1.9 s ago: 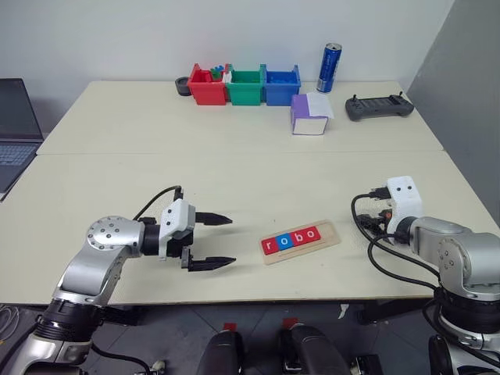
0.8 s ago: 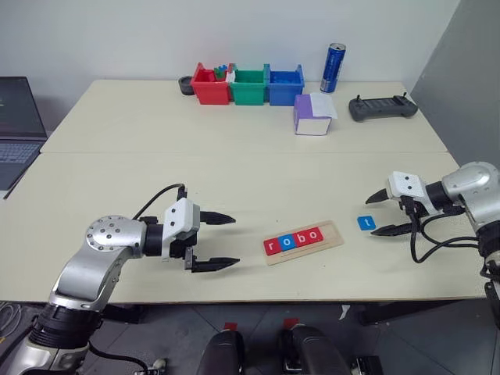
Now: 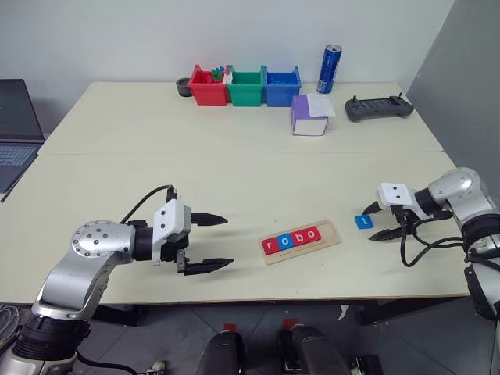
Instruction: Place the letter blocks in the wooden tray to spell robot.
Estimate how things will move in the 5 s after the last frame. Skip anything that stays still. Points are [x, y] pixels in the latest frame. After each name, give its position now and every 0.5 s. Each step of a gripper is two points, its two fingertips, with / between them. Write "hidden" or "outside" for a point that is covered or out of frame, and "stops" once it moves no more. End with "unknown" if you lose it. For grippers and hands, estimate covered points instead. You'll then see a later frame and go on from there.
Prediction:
blue letter t block: [364, 222] [351, 214] [339, 218] [334, 228] [334, 227] [333, 227] [331, 228] [327, 228] [326, 226] [324, 227] [322, 228]
left gripper: [228, 221]/[234, 259] [227, 223]/[233, 261] [226, 227]/[231, 265] [225, 230]/[230, 269] [224, 212]/[236, 249] [222, 216]/[235, 253] [221, 225]/[232, 262] [214, 235]/[224, 272] [207, 242]/[217, 278] [205, 244]/[215, 281] [211, 242]/[221, 279]
right gripper: [362, 213]/[368, 238] [352, 206]/[356, 223] [339, 211]/[344, 226] [333, 220]/[339, 235] [333, 219]/[339, 234] [332, 218]/[338, 234] [329, 220]/[336, 235] [326, 220]/[333, 236] [324, 218]/[332, 233] [321, 218]/[330, 233] [318, 217]/[331, 237]

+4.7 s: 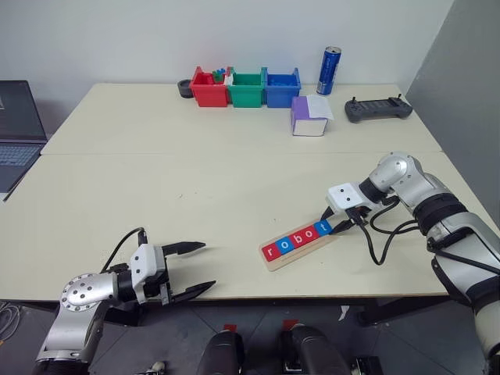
blue letter t block: [323, 228] [322, 228] [323, 228] [323, 228] [324, 229] [323, 228] [331, 223] [332, 224] [328, 227] stops
wooden tray: [298, 245] [298, 245] [298, 245] [300, 245] [301, 245] [299, 243] [304, 233] [305, 230] [301, 230] stops
red letter r block: [271, 252] [270, 252] [271, 252] [272, 252] [273, 252] [271, 250] [274, 234] [274, 228] [270, 227] [269, 230] [268, 231]
blue letter o block: [284, 245] [284, 245] [284, 245] [286, 245] [287, 245] [285, 244] [290, 231] [289, 227] [285, 227] [284, 230] [283, 230]
red letter b block: [298, 239] [297, 239] [298, 239] [299, 239] [300, 240] [298, 237] [304, 228] [304, 226] [299, 227] stops
red letter o block: [310, 234] [309, 234] [310, 234] [311, 234] [312, 234] [311, 233] [317, 225] [318, 225] [314, 227] stops
left gripper: [205, 245]/[216, 281] [214, 240]/[225, 278] [216, 232]/[226, 270] [215, 234]/[225, 272] [216, 230]/[227, 267] [224, 223]/[237, 262] [226, 217]/[238, 256] [222, 221]/[234, 259] [218, 227]/[228, 265] [230, 215]/[242, 254] [209, 216]/[222, 253]
right gripper: [320, 220]/[329, 234] [316, 215]/[332, 239] [320, 199]/[334, 230] [314, 213]/[329, 244] [310, 222]/[327, 250] [310, 220]/[324, 246] [319, 214]/[327, 241] [322, 214]/[326, 242] [319, 216]/[320, 244] [317, 216]/[320, 246] [382, 207]/[382, 237]

